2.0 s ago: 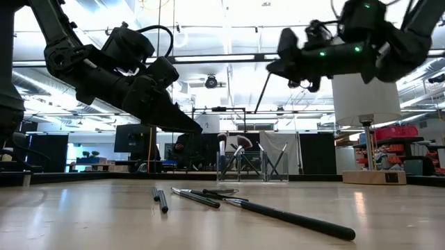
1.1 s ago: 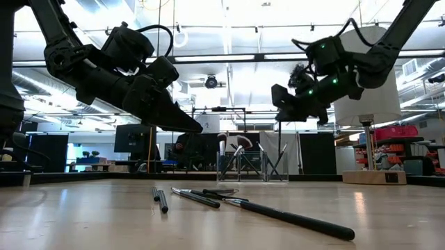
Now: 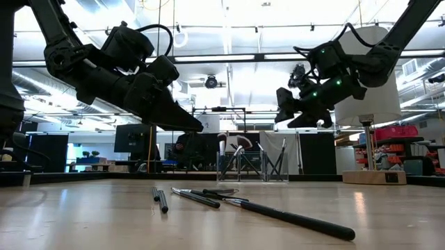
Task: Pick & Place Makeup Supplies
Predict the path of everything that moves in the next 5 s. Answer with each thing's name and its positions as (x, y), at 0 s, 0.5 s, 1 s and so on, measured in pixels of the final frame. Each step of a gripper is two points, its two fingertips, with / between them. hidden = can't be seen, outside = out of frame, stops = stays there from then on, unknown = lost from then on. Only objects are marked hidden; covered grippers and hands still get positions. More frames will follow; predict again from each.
slim black makeup brush: (220, 191) (220, 191) (230, 192) (241, 192) (261, 192) (288, 191) (305, 191) (270, 145) (224, 59) (215, 37) (215, 34)
black brush with silver ferrule: (213, 195) (213, 195) (221, 195) (228, 194) (245, 193) (269, 192) (275, 191) stops
robot's left gripper: (200, 128)/(198, 125) (199, 128)/(200, 127) (199, 129)/(200, 128) (198, 129)/(199, 128) (198, 130)/(199, 128) (198, 130)/(199, 128) (199, 129)/(200, 128) (195, 134)/(194, 133) (212, 96)/(209, 89) (222, 48)/(218, 40) (222, 36)/(222, 35)
robot's right gripper: (275, 121)/(288, 126) (253, 90)/(263, 100) (205, 129)/(209, 144) (216, 190)/(216, 190) (256, 163)/(256, 163) (272, 191)/(286, 192) (284, 210)/(285, 209) (246, 141)/(246, 141) (203, 36)/(203, 36) (199, 25)/(200, 26) (199, 21)/(199, 22)

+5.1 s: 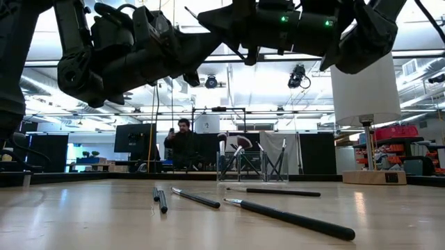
slim black makeup brush: (215, 33) (205, 85) (204, 98) (203, 110) (207, 120) (234, 122) (260, 124) (279, 130) (269, 151) (267, 160) (267, 160)
robot's left gripper: (222, 36)/(222, 35) (212, 93)/(212, 93) (204, 131)/(203, 130) (204, 130)/(204, 130) (204, 129)/(204, 128) (205, 128)/(205, 127) (206, 133)/(203, 125) stops
robot's right gripper: (198, 23)/(199, 24) (191, 77)/(195, 85) (189, 101)/(194, 109) (203, 114)/(207, 117) (186, 101)/(193, 109) (191, 104)/(192, 105) (264, 97)/(264, 97) (276, 116)/(277, 116) (266, 131)/(268, 132) (267, 130)/(278, 131) (242, 99)/(249, 105)

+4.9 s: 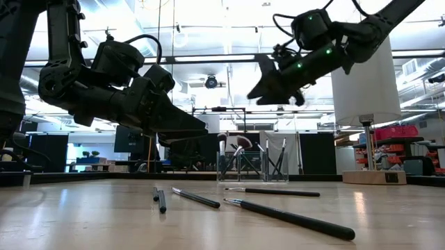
black brush with silver ferrule: (273, 192) (273, 192) (270, 184) (263, 164) (233, 81) (233, 81) (233, 89) (230, 109) (228, 129) (227, 147) (235, 145)
robot's left gripper: (206, 133)/(204, 127) (206, 133)/(204, 127) (206, 133)/(204, 127) (205, 134)/(203, 128) (212, 93)/(208, 83) (218, 62)/(216, 53) (218, 66)/(218, 65) (217, 109)/(216, 108) (217, 110)/(217, 109) (217, 109)/(217, 108) (219, 101)/(218, 95)
robot's right gripper: (248, 97)/(257, 102) (250, 169)/(255, 170) (265, 211)/(266, 210) (243, 164)/(244, 164) (221, 70)/(221, 71) (218, 69)/(218, 69) (217, 79)/(217, 80) (238, 120)/(244, 126) (213, 125)/(219, 130) (210, 121)/(210, 121) (227, 138)/(227, 139)

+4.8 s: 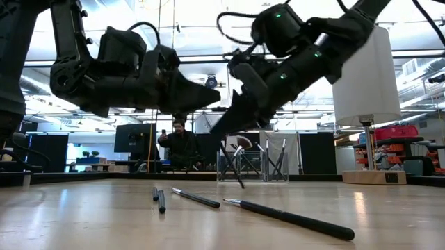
black brush with silver ferrule: (227, 156) (248, 127) (260, 120) (255, 142) (249, 158) (248, 160) (252, 163) stops
long black fine-tipped brush: (289, 217) (289, 217) (289, 217) (289, 217) (289, 217) (289, 217) (289, 217) (289, 217) (289, 217) (303, 214) (308, 207)
robot's left gripper: (219, 97)/(219, 94) (217, 113)/(217, 105) (215, 121)/(215, 115) (215, 120)/(215, 114) (215, 120)/(215, 114) (215, 121)/(215, 114) (215, 121)/(215, 115) (211, 134)/(212, 131) stops
robot's right gripper: (213, 134)/(213, 134) (247, 116)/(247, 116) (258, 103)/(259, 103) (253, 129)/(253, 129) (248, 143)/(250, 144) (247, 126)/(256, 131) (245, 97)/(252, 102) (232, 134)/(236, 141) (238, 185)/(239, 186) (257, 226)/(259, 213) (289, 236)/(289, 234)

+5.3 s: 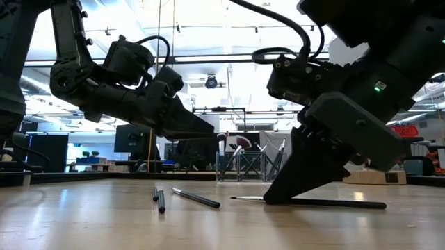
long black fine-tipped brush: (309, 202) (280, 137) (245, 59) (240, 58) (235, 57) (235, 93) (232, 111) (227, 124) (226, 135) (226, 143) (227, 152)
robot's left gripper: (211, 134)/(212, 130) (215, 110)/(209, 102) (220, 67)/(215, 57) (223, 36)/(217, 24) (220, 27)/(219, 25) (228, 70)/(228, 70) (236, 107)/(236, 106) (229, 104)/(230, 104) (220, 125)/(221, 125) (223, 126)/(224, 126) (219, 129)/(222, 127)
robot's right gripper: (282, 220)/(282, 219) (246, 121)/(246, 122) (234, 44)/(234, 44) (221, 37)/(221, 38) (220, 38)/(220, 38) (268, 129)/(272, 132) (291, 157)/(300, 164) (285, 155)/(294, 162) (284, 152)/(293, 159) (282, 149)/(291, 156) (282, 148)/(291, 156)

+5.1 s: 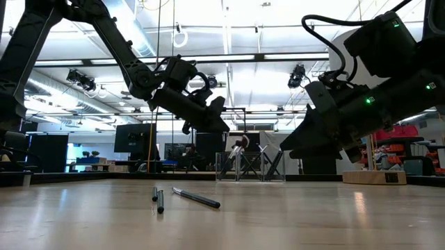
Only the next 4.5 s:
short black brush with silver ferrule: (196, 198) (196, 198) (196, 198) (196, 198) (196, 198) (196, 198) (196, 198) (198, 198) (205, 197) (212, 196)
robot's left gripper: (219, 129)/(223, 128) (217, 125)/(223, 123) (195, 133)/(200, 133) (176, 161)/(181, 159) (176, 158)/(180, 155) (176, 158)/(180, 156) (178, 154)/(182, 151) (182, 151)/(185, 148) stops
robot's right gripper: (282, 148)/(291, 156) (282, 148)/(291, 156) (279, 151)/(289, 159) (277, 162)/(282, 164) (283, 163)/(283, 163) (285, 163)/(285, 163) (253, 130)/(253, 130) (190, 132)/(201, 141) (176, 187)/(197, 184) (213, 228)/(215, 227)

